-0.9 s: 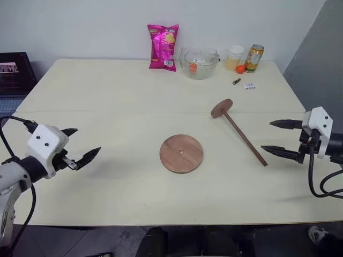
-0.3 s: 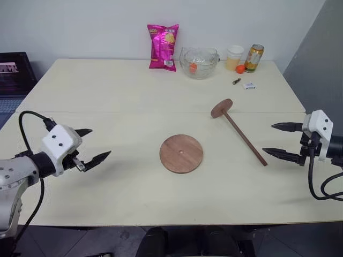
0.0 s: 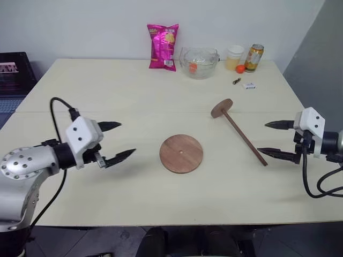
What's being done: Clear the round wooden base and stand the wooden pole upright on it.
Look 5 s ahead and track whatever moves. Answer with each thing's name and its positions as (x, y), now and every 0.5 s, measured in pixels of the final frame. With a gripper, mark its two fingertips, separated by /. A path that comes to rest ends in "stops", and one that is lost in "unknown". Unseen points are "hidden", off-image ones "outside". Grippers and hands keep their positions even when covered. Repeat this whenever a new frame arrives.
wooden pole with round top: (238, 130) (238, 130) (238, 130) (237, 130) (236, 130) (213, 99) (193, 85) (178, 98) (174, 107) (171, 112) (171, 114)
left gripper: (122, 124)/(136, 149) (163, 130)/(174, 158) (185, 133)/(194, 161) (186, 134)/(195, 161) (186, 135)/(197, 162) (155, 134)/(166, 159) (142, 140)/(153, 165) (146, 148)/(156, 173) (147, 149)/(156, 173) (145, 149)/(154, 173) (143, 150)/(152, 175)
right gripper: (264, 125)/(257, 149) (253, 122)/(242, 138) (245, 123)/(233, 134) (243, 128)/(235, 137) (242, 133)/(237, 140) (215, 115)/(212, 119) (186, 109)/(183, 114) (173, 120)/(170, 125) (171, 125)/(169, 130) (170, 130)/(168, 135) (170, 131)/(168, 136)

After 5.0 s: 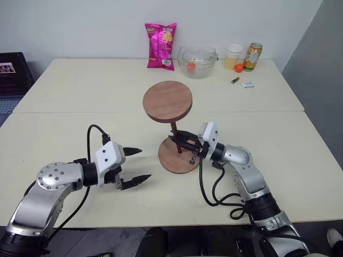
wooden pole with round top: (171, 114) (173, 115) (174, 116) (174, 118) (175, 119) (179, 119) (182, 120) (182, 119) (181, 117) (181, 115) (183, 114)
left gripper: (143, 150)/(152, 175) (145, 148)/(154, 173) (148, 146)/(157, 171) (148, 146)/(157, 171) (149, 146)/(158, 170) (149, 147)/(158, 171) (149, 148)/(158, 172) (150, 148)/(158, 172) (150, 147)/(158, 172) (147, 145)/(156, 170) (143, 143)/(152, 168)
right gripper: (170, 131)/(168, 136) (172, 132)/(170, 136) (172, 132)/(170, 137) (173, 133)/(171, 138) (174, 134)/(172, 139) (176, 135)/(174, 139) (178, 136)/(176, 140) (181, 140)/(176, 149) (184, 146)/(176, 164) (197, 144)/(190, 166) (218, 142)/(214, 167)

